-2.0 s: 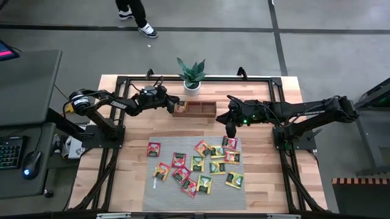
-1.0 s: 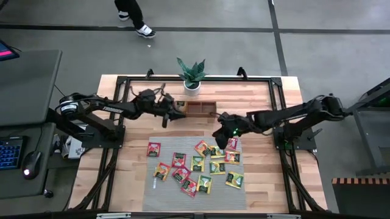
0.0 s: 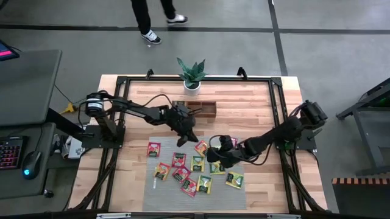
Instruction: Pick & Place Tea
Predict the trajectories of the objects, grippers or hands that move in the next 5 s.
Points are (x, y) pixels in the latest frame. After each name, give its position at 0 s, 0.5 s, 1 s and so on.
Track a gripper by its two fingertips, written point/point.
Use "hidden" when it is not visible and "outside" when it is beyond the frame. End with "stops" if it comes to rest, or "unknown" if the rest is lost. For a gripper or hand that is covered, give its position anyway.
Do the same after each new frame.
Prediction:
orange tea packet: (202, 148) (202, 148) (202, 148) (202, 148) (202, 147) (202, 146) (204, 145) (207, 143) (206, 131) (200, 125) (194, 119)
yellow-green tea packet: (217, 151) hidden hidden hidden hidden hidden hidden (211, 147) stops
robot's left gripper: (199, 143)/(199, 143) (200, 149)/(200, 149) (200, 147)/(200, 147) (199, 146)/(199, 146) (199, 147)/(199, 147) (199, 147)/(199, 147) (197, 142)/(197, 142) (193, 127)/(193, 127) (194, 125)/(194, 127) (198, 118)/(197, 124) (199, 112)/(198, 118)
robot's right gripper: (208, 155)/(209, 155) (210, 158)/(211, 158) (208, 153)/(212, 153) (205, 153)/(209, 153) (204, 149)/(208, 149) (206, 148)/(206, 148) (206, 148)/(206, 148) (212, 146)/(212, 146) (214, 130)/(214, 130) (208, 125)/(208, 125) (205, 121)/(205, 121)

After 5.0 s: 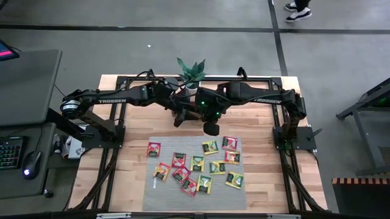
orange tea packet: (194, 119) (193, 118) (191, 116) (191, 114) (190, 108) (179, 102) (174, 103) (178, 105) stops
robot's left gripper: (199, 112)/(198, 118) (199, 112)/(199, 119) (199, 115)/(199, 117) (199, 114)/(199, 114) (193, 104)/(193, 104) (179, 96)/(179, 96) (176, 97)/(176, 97) (181, 99)/(181, 99) stops
robot's right gripper: (205, 121)/(205, 121) (202, 120)/(202, 120) (200, 119)/(200, 119) (201, 116)/(201, 116) (208, 110)/(210, 106) (217, 103)/(219, 99) (219, 111)/(221, 107) (220, 119)/(222, 116) stops

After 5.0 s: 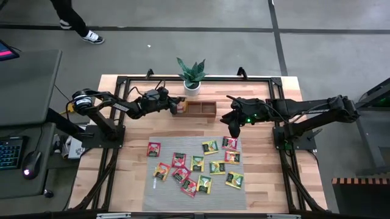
robot's left gripper: (182, 99)/(182, 99) (184, 96)/(186, 98) (183, 93)/(184, 94) (177, 96)/(177, 97) (173, 103)/(173, 103) (169, 120)/(169, 120) (164, 132)/(164, 132) (157, 143)/(157, 143) (157, 159)/(157, 159) (149, 175)/(149, 175) (146, 179)/(146, 179)
robot's right gripper: (220, 120)/(222, 117) (220, 121)/(221, 118) (222, 122)/(223, 119) (222, 122)/(223, 119) (221, 121)/(222, 118) (220, 121)/(222, 118) (209, 132)/(209, 128) (198, 148)/(197, 145) (182, 157)/(182, 154) (179, 169)/(179, 169) (170, 169)/(170, 169)

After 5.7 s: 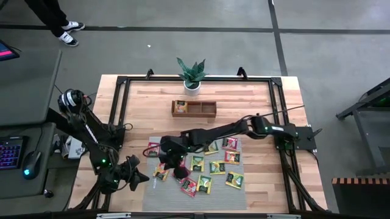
orange tea packet: (161, 171) (161, 171) (161, 171) (162, 171) (162, 167) (163, 159) (163, 157) stops
robot's left gripper: (149, 180)/(149, 180) (150, 179)/(150, 179) (150, 178)/(150, 178) (150, 178)/(150, 178) (150, 178)/(150, 178) (155, 169)/(155, 169) (160, 161)/(160, 161) (156, 160)/(158, 160) (155, 158)/(161, 157) stops
robot's right gripper: (165, 170)/(165, 170) (165, 170)/(165, 170) (163, 170)/(163, 170) (164, 169)/(164, 169) (168, 161)/(168, 161) (170, 152)/(170, 152) (171, 152)/(171, 152) (172, 152)/(172, 152) (171, 152)/(171, 152) (168, 152)/(168, 152) (166, 152)/(166, 152)

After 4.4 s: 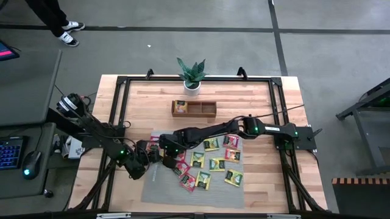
orange tea packet: (163, 155) (163, 154) (164, 155) (164, 156) (164, 157) (164, 156) (165, 151) (168, 146) (170, 143) stops
robot's left gripper: (157, 159)/(163, 157) (157, 158)/(163, 157) (160, 157)/(160, 157) (160, 158)/(160, 158) (160, 159)/(160, 159) (161, 156)/(161, 156) (161, 149)/(161, 149) (164, 145)/(164, 145) (168, 141)/(168, 141) stops
robot's right gripper: (168, 152)/(168, 152) (166, 152)/(166, 152) (166, 153)/(166, 153) (166, 154)/(166, 154) (168, 153)/(168, 153) (182, 153)/(182, 153) (187, 150)/(187, 150) (177, 146)/(177, 143) (177, 144)/(176, 136) (180, 142)/(179, 137) (178, 143)/(178, 141)

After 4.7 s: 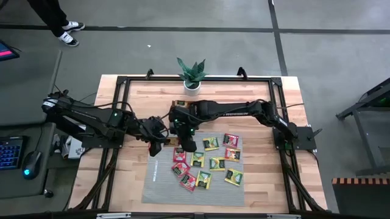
orange tea packet: (172, 141) (172, 140) (172, 140) (171, 136) (172, 125) (179, 110) (187, 109) (188, 112) stops
robot's left gripper: (168, 140)/(168, 140) (168, 140)/(168, 140) (168, 140)/(168, 140) (166, 132)/(167, 137) (158, 116)/(161, 122) (158, 114)/(161, 120) (165, 107)/(169, 113) (179, 107)/(181, 115) (180, 110)/(181, 118) (182, 109)/(183, 117) (185, 109)/(186, 117)
robot's right gripper: (180, 144)/(179, 140) (175, 143)/(175, 142) (175, 142)/(175, 142) (175, 141)/(175, 140) (176, 127)/(176, 127) (180, 111)/(181, 111) (189, 115)/(189, 114) (189, 117)/(189, 116) stops

